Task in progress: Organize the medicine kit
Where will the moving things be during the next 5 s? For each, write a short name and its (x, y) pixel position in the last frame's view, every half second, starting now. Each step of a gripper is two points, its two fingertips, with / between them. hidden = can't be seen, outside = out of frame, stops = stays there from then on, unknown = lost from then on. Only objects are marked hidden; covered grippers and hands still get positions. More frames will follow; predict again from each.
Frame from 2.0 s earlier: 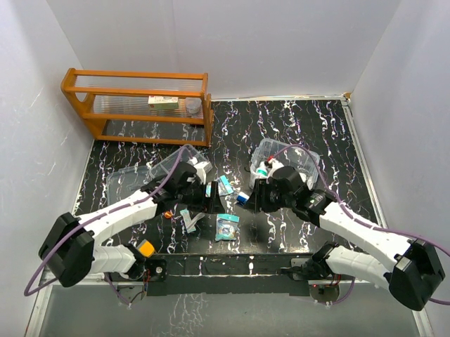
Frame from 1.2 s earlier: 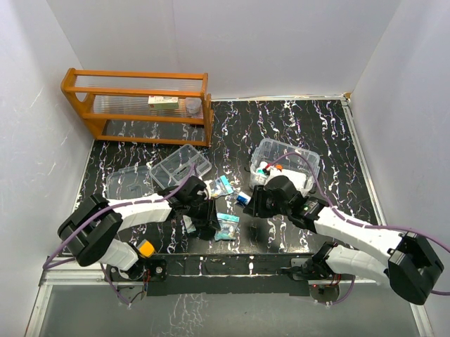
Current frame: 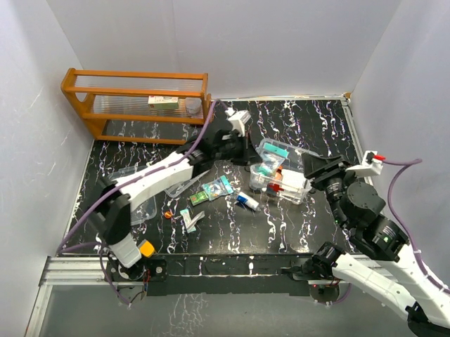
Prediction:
teal-topped sachet: (271, 159) (285, 165) (294, 174) (294, 180) stops
robot's left gripper: (262, 160)/(262, 160) (280, 166)/(281, 166) (288, 176)/(289, 176) (279, 180)/(287, 180) (247, 155)/(263, 160) (214, 173)/(224, 178) (209, 180)/(216, 184) (208, 185)/(214, 188) (210, 188)/(217, 191) (207, 184)/(217, 188) (212, 189)/(214, 191)
robot's right gripper: (303, 153)/(310, 157) (316, 154)/(323, 159) (318, 155)/(324, 160) (317, 155)/(324, 160) (305, 158)/(313, 163) (298, 161)/(306, 166) stops

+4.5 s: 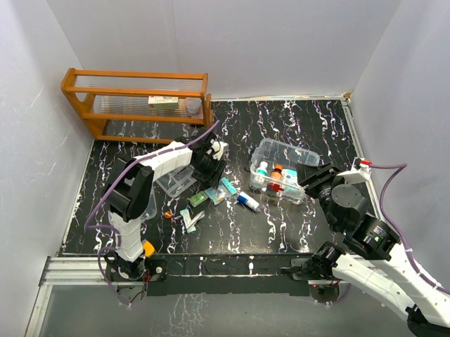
teal-topped sachet: (220, 191) (220, 189) (219, 178) (270, 145) (287, 156) (296, 171) (295, 176) (295, 178) hidden (295, 178) (295, 178)
robot's left gripper: (207, 184)/(217, 189) (212, 190)/(214, 191) (211, 184)/(213, 185) (256, 145)/(258, 146) (282, 162)/(284, 163) (288, 175)/(290, 176) (286, 180)/(293, 181) (283, 170)/(293, 173) (222, 159)/(236, 163) (163, 164)/(180, 164) (160, 162)/(177, 162)
robot's right gripper: (297, 164)/(305, 169) (297, 164)/(305, 169) (298, 164)/(306, 170) (302, 165)/(309, 171) (308, 167)/(315, 173) (309, 168)/(316, 173) (309, 168)/(316, 174) (308, 168)/(315, 174) (267, 175)/(283, 175) (242, 193)/(254, 187) (245, 200)/(254, 192)

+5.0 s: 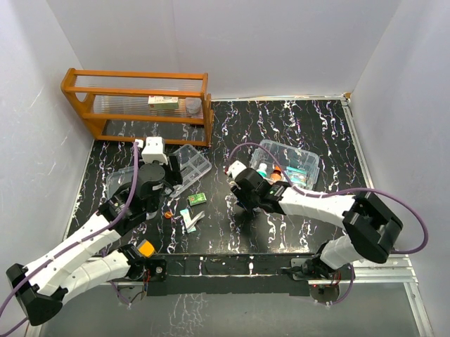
blue and white tube: hidden hidden (243, 185) (252, 154) hidden (279, 164) hidden (278, 161) (278, 161) (278, 161) hidden
robot's left gripper: (160, 162)/(178, 162) (161, 163)/(179, 163) (161, 163)/(179, 163) (163, 163)/(180, 163) (167, 164)/(184, 165) (173, 166)/(190, 167) (178, 168)/(195, 169) (179, 169)/(196, 171) (181, 167)/(201, 169) (178, 172)/(198, 172) (181, 175)/(201, 175)
robot's right gripper: (246, 200)/(254, 193) (245, 199)/(247, 196) (236, 185)/(239, 182) (262, 152)/(266, 149) (276, 155)/(279, 152) (277, 162)/(280, 159) (278, 159)/(280, 155) (274, 159)/(281, 150) (279, 134)/(294, 126) (265, 141)/(281, 138) (260, 156)/(273, 154)

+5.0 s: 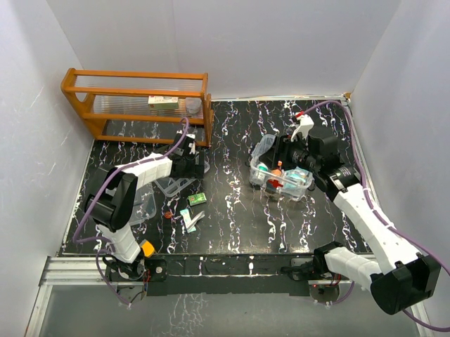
clear divided tray: (180, 171) (189, 175) (195, 179) stops
robot's left gripper: (181, 175)/(201, 176) (195, 181)/(210, 181) (200, 180)/(214, 179) (167, 162)/(186, 159) (152, 162)/(173, 158) (146, 163)/(168, 158) (146, 163)/(168, 159) (145, 163)/(167, 158) (134, 162)/(156, 156) (128, 164)/(150, 156) (130, 164)/(152, 156)
robot's right gripper: (260, 157)/(273, 155) (259, 162)/(271, 161) (237, 179)/(248, 176) (210, 208)/(226, 202) (194, 207)/(212, 195) (193, 208)/(210, 194) (192, 208)/(205, 196) (197, 202)/(209, 193) (184, 169)/(197, 161) stops

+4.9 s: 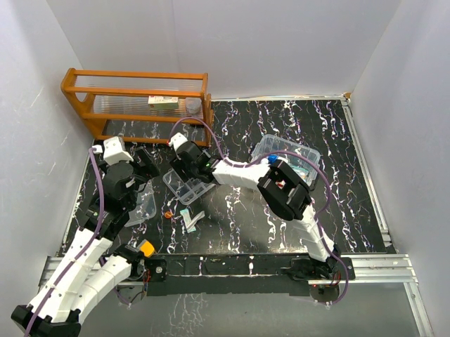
robot's left gripper: (129, 164)/(151, 156) (131, 164)/(153, 157) (132, 164)/(155, 157) (139, 164)/(161, 158) (175, 168)/(192, 169) (189, 160)/(198, 165) (185, 164)/(192, 170) (186, 166)/(189, 168) (188, 166)/(193, 170) (190, 162)/(196, 167) (187, 167)/(193, 171)
robot's right gripper: (183, 172)/(195, 162) (180, 169)/(194, 158) (187, 166)/(194, 162) (187, 166)/(195, 162) (208, 161)/(218, 158) (220, 171)/(229, 169) (220, 171)/(229, 170) (220, 171)/(229, 170) (222, 174)/(231, 172) stops

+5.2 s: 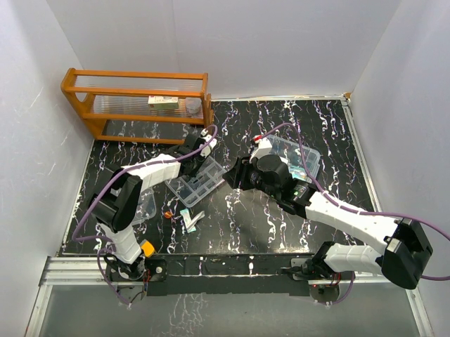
robot's left gripper: (188, 167)/(192, 169) (186, 166)/(189, 169) (187, 163)/(190, 166) (189, 167)/(193, 170) (181, 159)/(188, 164) (185, 166)/(188, 168) (191, 171)/(194, 173) (194, 166)/(201, 171) (178, 151)/(194, 153) (154, 143)/(175, 142) (148, 145)/(169, 144)
robot's right gripper: (224, 174)/(233, 173) (224, 175)/(234, 173) (225, 174)/(234, 173) (226, 174)/(235, 173) (226, 174)/(235, 172) (226, 174)/(235, 173) (227, 175)/(236, 174) (228, 176)/(237, 174) (213, 197)/(223, 191) (197, 231)/(199, 217) (189, 230)/(187, 218)

